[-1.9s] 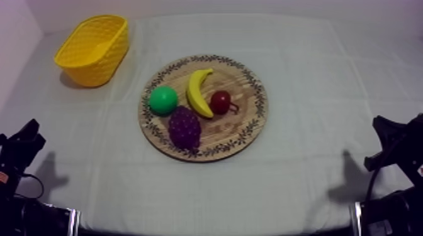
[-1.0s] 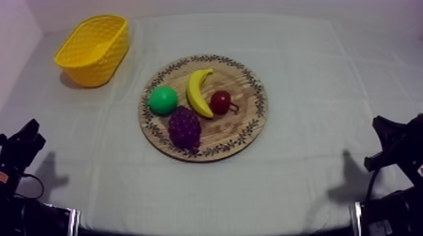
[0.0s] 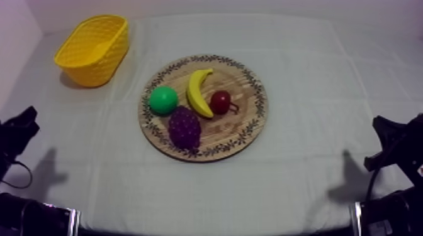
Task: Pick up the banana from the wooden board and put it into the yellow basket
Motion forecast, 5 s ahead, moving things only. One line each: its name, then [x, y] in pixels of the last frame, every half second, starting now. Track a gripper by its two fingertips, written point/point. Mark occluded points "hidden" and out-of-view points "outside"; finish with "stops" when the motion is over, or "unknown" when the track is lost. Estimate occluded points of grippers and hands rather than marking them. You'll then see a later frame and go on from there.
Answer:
robot's left gripper: [35, 110]/[35, 110] [54, 24]/[54, 24] outside [168, 13]/[168, 13] [177, 54]/[177, 54] [173, 60]/[185, 61] [173, 65]/[208, 69] [176, 73]/[210, 76] [178, 82]/[209, 86] [179, 86]/[207, 90] [183, 90]/[203, 92]

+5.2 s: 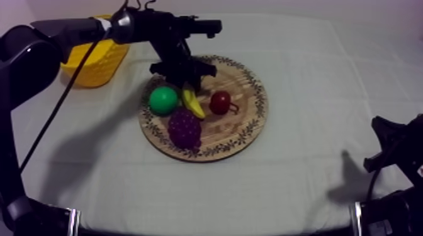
yellow toy banana: [192, 94] [194, 93] [165, 48] [117, 23] [70, 17] [83, 36] [91, 49] [94, 55] [96, 58] stops
robot's left gripper: [186, 91]/[200, 92] [188, 86]/[202, 88] [170, 41]/[185, 41] [79, 1]/outside [64, 16]/[77, 13] [79, 35]/[91, 33] [91, 50]/[102, 49] [92, 56]/[104, 55] [91, 54]/[108, 52] [94, 36]/[98, 36] outside

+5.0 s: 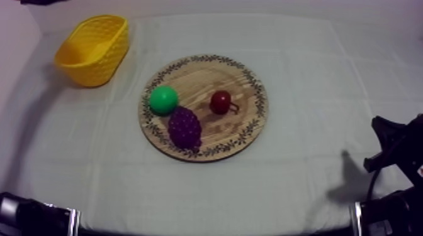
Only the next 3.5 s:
robot's left gripper: outside [24, 14]/[24, 14] [40, 107]/[40, 107] [44, 125]/[44, 125] stops

